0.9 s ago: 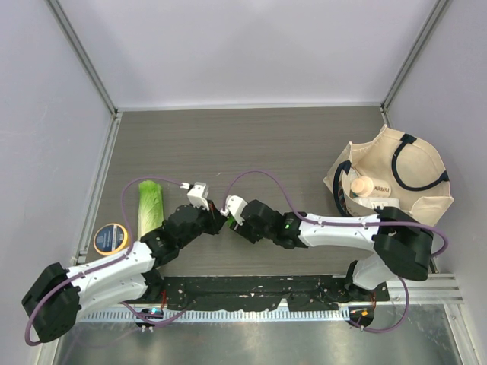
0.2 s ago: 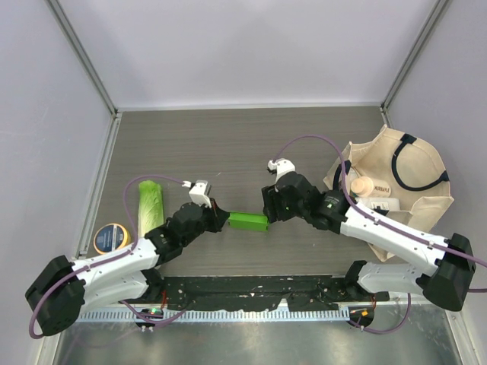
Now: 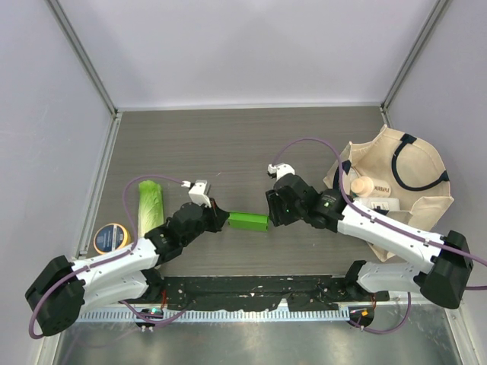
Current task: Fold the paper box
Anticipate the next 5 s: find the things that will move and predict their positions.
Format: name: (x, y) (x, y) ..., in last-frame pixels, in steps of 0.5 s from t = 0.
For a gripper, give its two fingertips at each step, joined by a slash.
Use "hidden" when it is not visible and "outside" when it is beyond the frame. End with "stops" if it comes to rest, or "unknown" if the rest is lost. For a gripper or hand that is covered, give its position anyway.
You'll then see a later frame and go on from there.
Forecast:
robot's left gripper: (228, 213)/(228, 213) (227, 214)/(227, 214) (228, 214)/(228, 214) (227, 214)/(227, 214) (228, 214)/(228, 214) (230, 215)/(230, 215) (230, 214)/(230, 214) (230, 214)/(230, 214) (229, 214)/(230, 214) (229, 215)/(229, 215) (219, 223)/(232, 223)
robot's right gripper: (271, 217)/(280, 213) (264, 220)/(271, 217) (267, 219)/(268, 219) (266, 217)/(267, 217) (267, 215)/(267, 215) (270, 215)/(271, 215) (266, 218)/(271, 217) (267, 205)/(285, 213) (257, 203)/(268, 217) (256, 207)/(261, 216) (255, 206)/(259, 213)

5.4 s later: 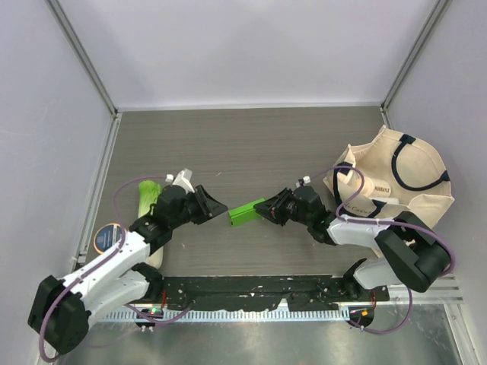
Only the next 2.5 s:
green paper box: (247, 212) (248, 210) (248, 209) (248, 209) (247, 205) (246, 198)
robot's left gripper: (221, 210)/(227, 207) (236, 209)/(237, 208) (238, 210)/(239, 210) (238, 210)/(239, 210) (239, 211)/(240, 211) (232, 217)/(241, 215)
robot's right gripper: (256, 206)/(258, 210) (255, 206)/(256, 207) (262, 202)/(268, 206) (263, 193)/(270, 194) (266, 197)/(267, 197) (279, 207)/(291, 206)

